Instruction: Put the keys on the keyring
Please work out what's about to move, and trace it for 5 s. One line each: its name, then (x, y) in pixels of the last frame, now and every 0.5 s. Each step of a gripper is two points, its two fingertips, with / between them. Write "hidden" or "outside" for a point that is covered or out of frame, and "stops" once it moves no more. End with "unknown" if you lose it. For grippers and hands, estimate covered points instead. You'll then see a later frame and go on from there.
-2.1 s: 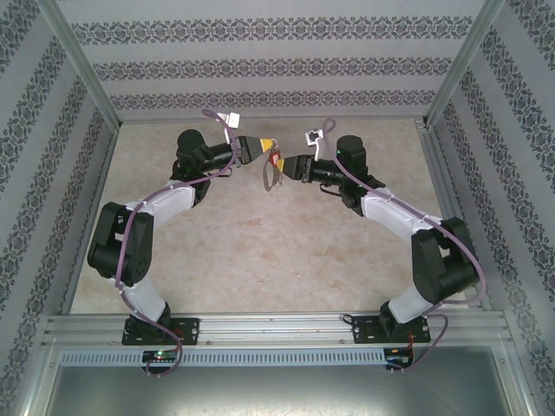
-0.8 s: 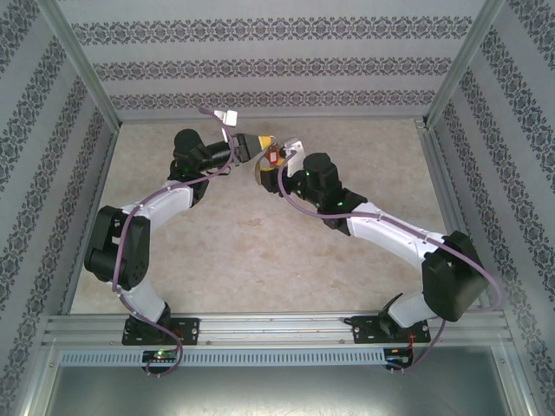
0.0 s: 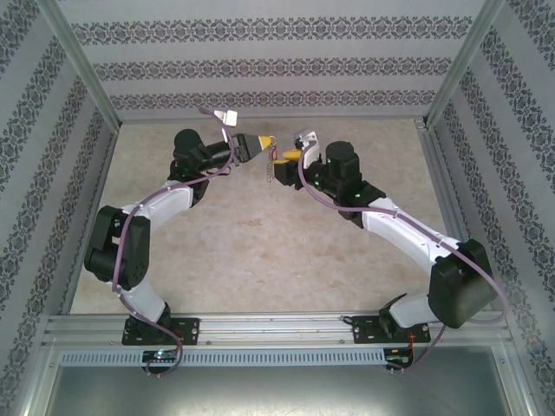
key with red tag: (274, 154) (274, 153) (278, 153) (281, 153) (284, 146) (283, 145) (283, 144) (282, 148) (281, 155) (280, 161) (282, 145)
robot's right gripper: (273, 164)/(283, 157) (268, 161)/(276, 156) (277, 156)/(277, 156) (279, 157)/(280, 157) (282, 151)/(283, 150) (281, 150)/(281, 150) (282, 149)/(282, 149) (281, 153)/(282, 152) (280, 157)/(280, 157) (279, 166)/(279, 166) (280, 151)/(281, 151)

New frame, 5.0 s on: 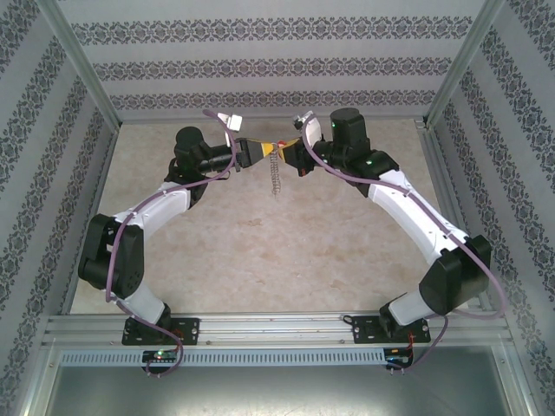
metal keyring plate with rings: (275, 174) (271, 172) (272, 164) (259, 152) (250, 161) (236, 191) (243, 199) stops
key with red tag: (282, 145) (281, 142) (278, 143) (257, 127) (253, 153) (250, 215) (249, 229) (248, 235) stops
robot's left gripper: (272, 147)/(272, 147) (271, 145)/(272, 147) (257, 142)/(261, 144) (244, 143)/(249, 144) (235, 142)/(241, 144) (236, 143)/(241, 145) (237, 145)/(243, 146) (238, 146)/(245, 148) (204, 149)/(229, 155) (163, 194)/(195, 193) (161, 198)/(192, 197)
robot's right gripper: (280, 151)/(281, 151) (280, 149)/(281, 149) (278, 149)/(278, 149) (258, 131)/(258, 131) (242, 153)/(243, 152) (247, 212)/(247, 212) (251, 221)/(251, 221) (250, 237)/(262, 232) (300, 182)/(326, 177) (366, 176)/(398, 178) (365, 194)/(396, 195)

